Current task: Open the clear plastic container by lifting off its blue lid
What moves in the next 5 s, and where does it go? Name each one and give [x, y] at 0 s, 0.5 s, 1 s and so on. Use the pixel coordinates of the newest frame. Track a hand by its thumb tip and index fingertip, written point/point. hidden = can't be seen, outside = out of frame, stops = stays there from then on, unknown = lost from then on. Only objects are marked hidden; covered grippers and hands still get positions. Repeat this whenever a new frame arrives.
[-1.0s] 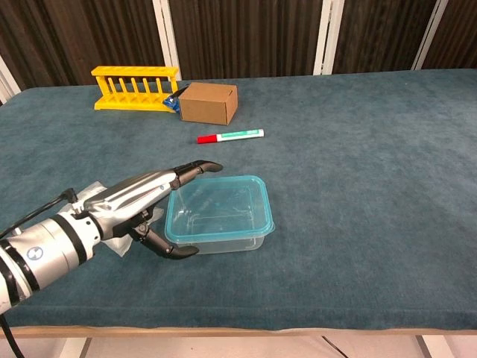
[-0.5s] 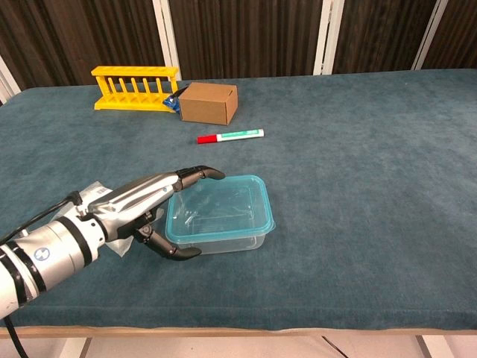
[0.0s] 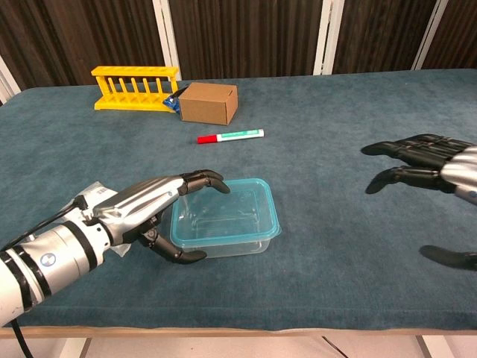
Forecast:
blue plastic lid: [225, 211] [222, 212] [218, 212] [218, 212] [216, 211] [214, 211] [212, 209] [210, 209] [205, 210] [200, 212] [208, 202]
clear plastic container: [224, 222] [222, 222] [218, 222] [218, 222] [216, 222] [214, 221] [212, 220] [210, 220] [207, 222] [202, 224] [208, 223]
left robot hand: [206, 254]/[229, 192] [202, 255]/[226, 193] [199, 254]/[223, 193] [198, 254]/[222, 193] [197, 253]/[221, 193] [195, 252]/[218, 192] [193, 252]/[216, 191] [191, 252]/[214, 191] [186, 253]/[210, 193] [182, 256]/[207, 195] [184, 234]/[205, 159]
right robot hand: [421, 250]/[367, 192] [287, 242]/[263, 210] [274, 245]/[259, 219] [267, 241]/[255, 218] [258, 240]/[247, 218] [252, 239]/[243, 215] [253, 233]/[244, 208] [253, 225]/[245, 201] [246, 220]/[237, 196] [233, 224]/[229, 209] [230, 222]/[233, 211]

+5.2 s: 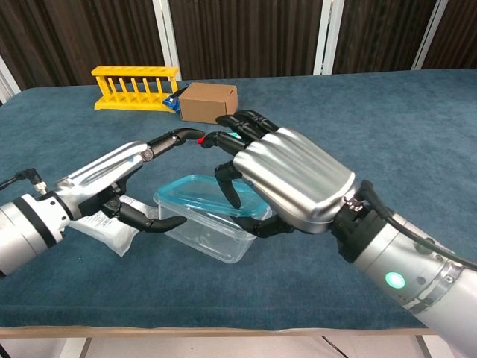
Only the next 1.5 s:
blue plastic lid: [214, 195] [250, 142] [324, 158] [318, 204]
left robot hand: [186, 219]/[203, 134] [148, 201]/[164, 121] [114, 180]/[130, 102] [108, 186]/[127, 110]
right robot hand: [232, 217]/[238, 207] [268, 155]/[275, 145] [335, 159]/[330, 147] [347, 233]/[297, 157]

